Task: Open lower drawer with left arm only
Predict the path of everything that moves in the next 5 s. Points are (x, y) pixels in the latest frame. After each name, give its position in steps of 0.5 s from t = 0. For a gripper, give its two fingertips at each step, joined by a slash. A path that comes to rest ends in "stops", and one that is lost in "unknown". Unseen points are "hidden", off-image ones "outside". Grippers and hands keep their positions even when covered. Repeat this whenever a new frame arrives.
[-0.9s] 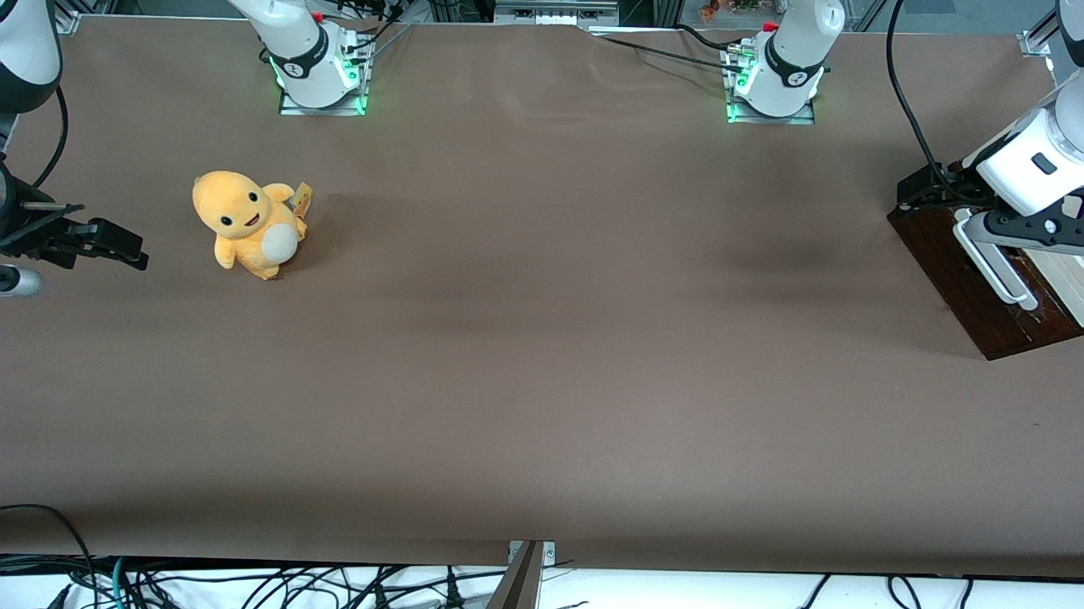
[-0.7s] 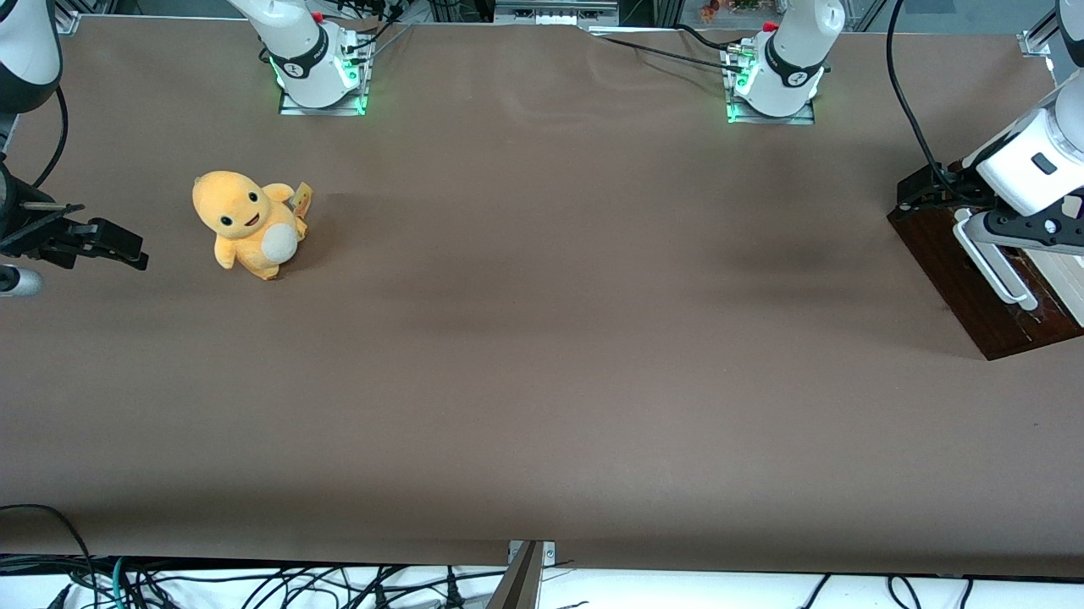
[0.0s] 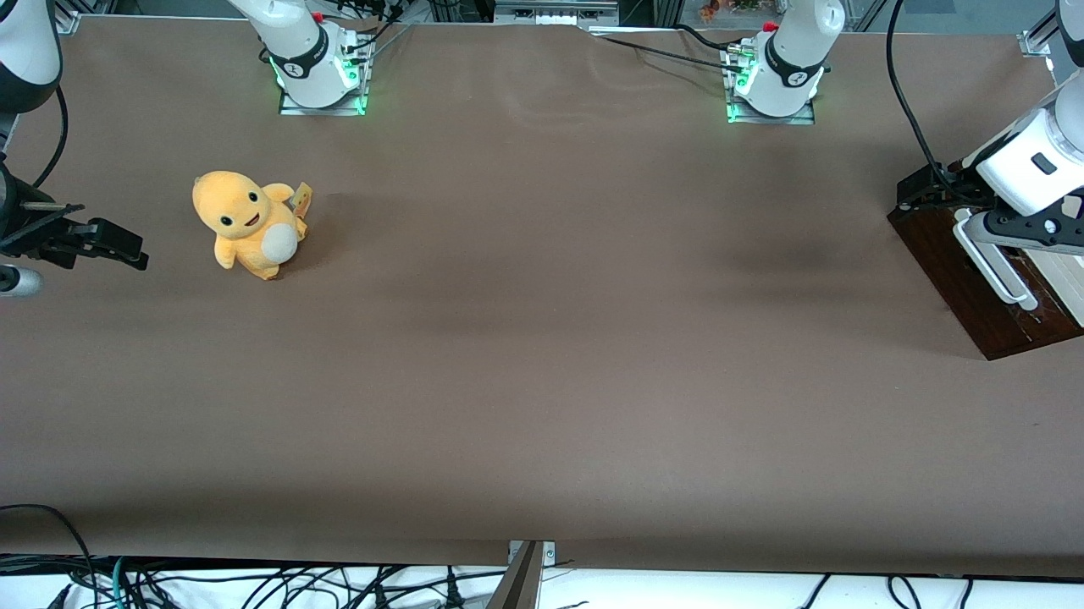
gripper: (898, 214)/(966, 224) (898, 214)/(966, 224) (898, 214)/(966, 224) (898, 214)/(966, 224) (882, 232)/(946, 235) (868, 249)/(929, 241) (878, 254)/(939, 241) (894, 262)/(948, 251) (929, 269)/(978, 260) (950, 274)/(994, 268) (975, 274)/(1010, 270)

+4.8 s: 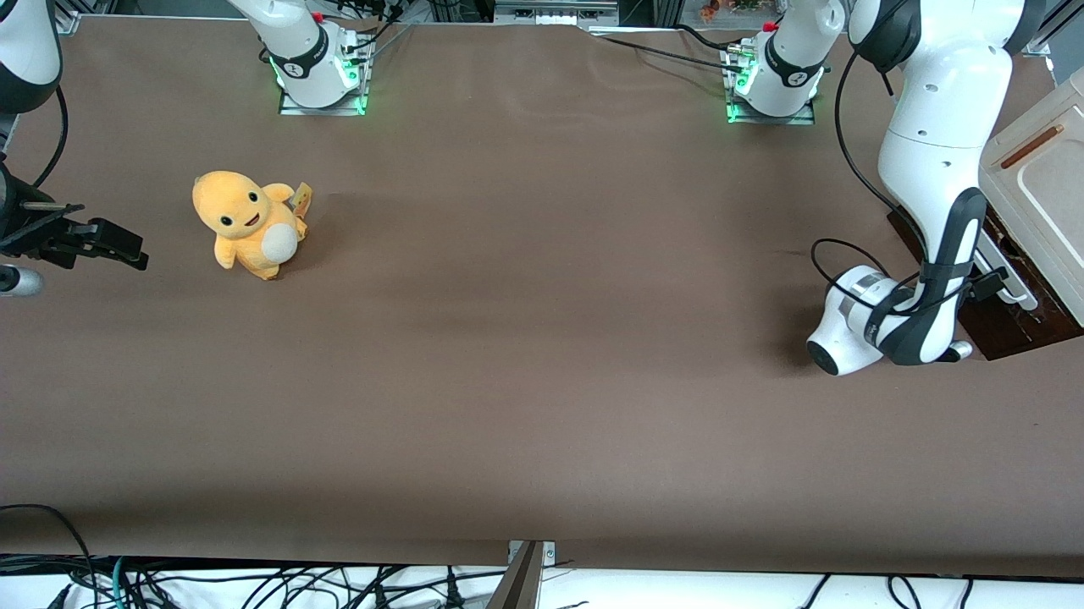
dark wooden lower drawer with white handle: (1010, 271) (1010, 271) (1004, 271) (994, 272) (984, 274) (977, 275) stops
gripper: (965, 275)/(1005, 270) (986, 272)/(1002, 270) (988, 273)/(999, 271) (968, 283)/(979, 282) (939, 292)/(950, 290) (932, 294)/(944, 292) (890, 298)/(930, 290) (839, 310)/(892, 291) (818, 330)/(870, 306) (850, 326)/(904, 310) (880, 298)/(939, 300)

